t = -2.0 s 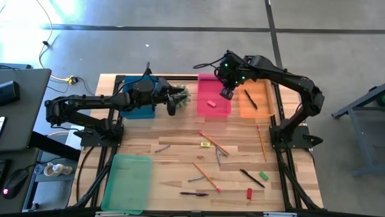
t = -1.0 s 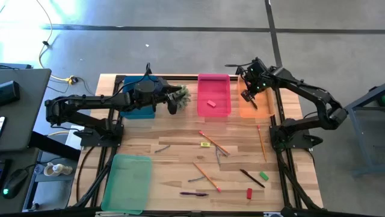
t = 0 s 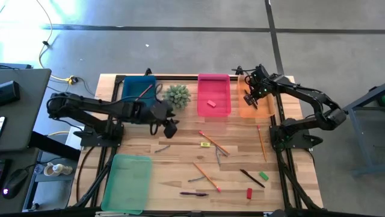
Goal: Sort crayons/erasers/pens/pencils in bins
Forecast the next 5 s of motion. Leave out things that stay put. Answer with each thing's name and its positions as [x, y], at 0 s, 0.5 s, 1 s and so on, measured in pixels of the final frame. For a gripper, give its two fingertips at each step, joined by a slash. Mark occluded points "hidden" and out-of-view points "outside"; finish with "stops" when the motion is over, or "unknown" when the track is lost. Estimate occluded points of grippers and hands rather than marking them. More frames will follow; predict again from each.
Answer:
robot's left gripper: [175, 116]/[179, 121] [175, 134]/[178, 140] [165, 139]/[169, 144] [162, 145]/[166, 150] [162, 143]/[166, 148] [162, 145]/[164, 148] [164, 147]/[164, 147] [166, 146]/[167, 146] [143, 156]/[143, 156] [135, 167]/[135, 167] [139, 170]/[139, 170]
robot's right gripper: [253, 96]/[253, 95] [253, 98]/[254, 98] [254, 100]/[254, 99] [252, 99]/[256, 97] [251, 95]/[255, 93] [250, 83]/[254, 80] stops

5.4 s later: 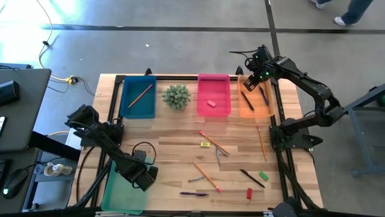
robot's left gripper: [138, 171]/[140, 171] [135, 170]/[142, 171] [146, 146]/[152, 146] [153, 122]/[159, 125] [159, 115]/[164, 119] [155, 109]/[159, 115] [146, 110]/[150, 116] [142, 109]/[145, 115] stops
robot's right gripper: [250, 81]/[254, 79] [245, 85]/[248, 82] [238, 95]/[241, 92] [241, 107]/[243, 104] [237, 115]/[241, 112] [217, 113]/[220, 111] [202, 108]/[205, 105] [204, 120]/[207, 116] [201, 129]/[204, 124] [199, 131]/[203, 127] [199, 134]/[203, 129]

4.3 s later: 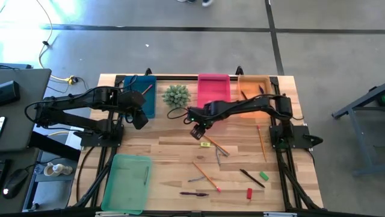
orange pencil with pink eraser: [214, 143] [214, 143] [214, 143] [214, 143] [216, 143] [216, 142] [213, 136] [208, 122] [199, 108] [192, 101] [190, 97]
robot's left gripper: [142, 109]/[145, 115] [142, 109]/[145, 115] [142, 109]/[145, 115] [142, 109]/[145, 115] [142, 109]/[145, 115] [142, 110]/[145, 116] [143, 111]/[146, 117] [155, 108]/[158, 114] [170, 104]/[172, 110] [185, 101]/[187, 107] [191, 98]/[193, 103]
robot's right gripper: [199, 130]/[203, 126] [198, 132]/[203, 128] [200, 136]/[204, 131] [203, 135]/[205, 133] [205, 134]/[205, 134] [203, 134]/[204, 133] [197, 124]/[198, 123] [194, 106]/[195, 106] [190, 90]/[190, 89] [186, 86]/[186, 85] [185, 82]/[185, 81]

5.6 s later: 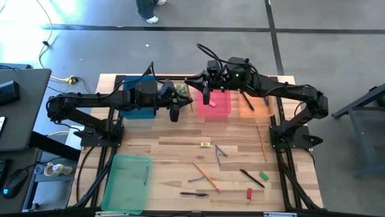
orange pencil with pink eraser: [189, 95] [189, 95] [182, 92] [173, 89] [154, 84] [141, 84] [140, 94] [140, 98] [141, 100] stops
robot's left gripper: [192, 99]/[192, 99] [192, 99]/[192, 99] [191, 99]/[191, 99] [182, 95]/[182, 95] [154, 88]/[154, 88] [139, 91]/[139, 91] [138, 95]/[138, 95] [137, 98]/[137, 98] [137, 99]/[138, 99] [136, 97]/[139, 101] [138, 90]/[142, 94]
robot's right gripper: [185, 82]/[185, 81] [185, 83]/[185, 82] [185, 85]/[186, 81] [188, 82]/[190, 77] [195, 90]/[197, 85] [197, 92]/[199, 87] [201, 96]/[204, 91] [201, 103]/[203, 98] [210, 111]/[215, 107] [214, 125]/[219, 121] [218, 133]/[222, 129]

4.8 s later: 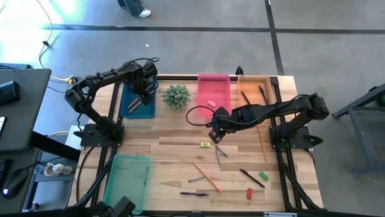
black pen: [252, 178] [252, 178] [252, 178] [252, 178] [252, 178] [252, 178] [252, 178] [252, 178] [250, 179] [239, 171] [229, 150]
robot's left gripper: [137, 94]/[140, 98] [143, 88]/[147, 92] [155, 96]/[159, 101] [168, 114]/[171, 119] [168, 127]/[171, 131] [167, 130]/[171, 134] [167, 130]/[170, 135] [166, 136]/[169, 142] [167, 129]/[170, 135] [166, 117]/[169, 123] [161, 108]/[163, 113]
robot's right gripper: [216, 130]/[220, 126] [224, 142]/[228, 138] [237, 158]/[241, 154] [244, 168]/[248, 163] [245, 173]/[248, 167] [244, 177]/[248, 172] [246, 176]/[247, 174] [247, 175]/[247, 174] [244, 175]/[244, 174] [234, 164]/[234, 164] [226, 144]/[226, 143]

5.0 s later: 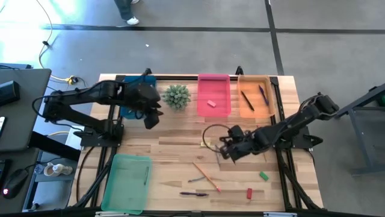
black pen: [229, 150] [230, 122] [237, 100] [246, 93] [252, 94] [255, 97] [255, 98] stops
robot's left gripper: [161, 108]/[163, 113] [159, 103]/[161, 109] [159, 103]/[163, 108] [164, 107]/[168, 111] [166, 118]/[170, 121] [170, 131]/[175, 135] [172, 144]/[176, 148] [169, 151]/[173, 157] [175, 154]/[178, 162] [181, 160]/[184, 167] [190, 158]/[193, 165]
robot's right gripper: [226, 144]/[226, 143] [227, 116]/[227, 116] [234, 92]/[234, 92] [243, 83]/[243, 82] [249, 89]/[250, 89] [251, 93]/[251, 93] [250, 95]/[252, 94] [252, 95]/[255, 93] [249, 90]/[253, 88] [246, 98]/[250, 96] [244, 101]/[248, 99]

